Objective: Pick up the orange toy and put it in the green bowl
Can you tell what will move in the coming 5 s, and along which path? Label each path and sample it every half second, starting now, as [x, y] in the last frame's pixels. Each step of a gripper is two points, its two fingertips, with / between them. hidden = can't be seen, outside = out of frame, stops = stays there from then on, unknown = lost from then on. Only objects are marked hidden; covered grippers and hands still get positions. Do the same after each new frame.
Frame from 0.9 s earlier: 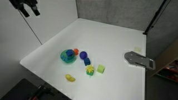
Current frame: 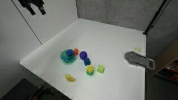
orange toy: [76, 52] [76, 52] [76, 52] [76, 52] [76, 52] [76, 52] [76, 52] [75, 51] [74, 50] [74, 44] [72, 39]
gripper: [44, 15]/[35, 15] [54, 20]/[46, 18] [64, 28]/[57, 26] [70, 37]/[63, 35] [73, 45]/[67, 42] [76, 49]/[70, 46] [77, 51]/[72, 48] [78, 53]/[73, 51] [77, 54]/[73, 52] [77, 46]/[74, 45] [75, 37]/[72, 36]

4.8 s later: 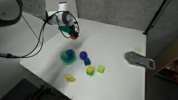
orange toy: [73, 37] [70, 41] [67, 46] [66, 50] [66, 54] [67, 55] [69, 55] stops
gripper: [76, 39]/[74, 38] [72, 38]/[70, 37] [70, 46]/[67, 45] [70, 53]/[67, 52] [70, 57]/[67, 56] [70, 57]/[67, 56] [72, 53]/[66, 51] [73, 47]/[67, 45] [74, 37]/[67, 34] [77, 28]/[69, 24] [74, 18]/[65, 15]

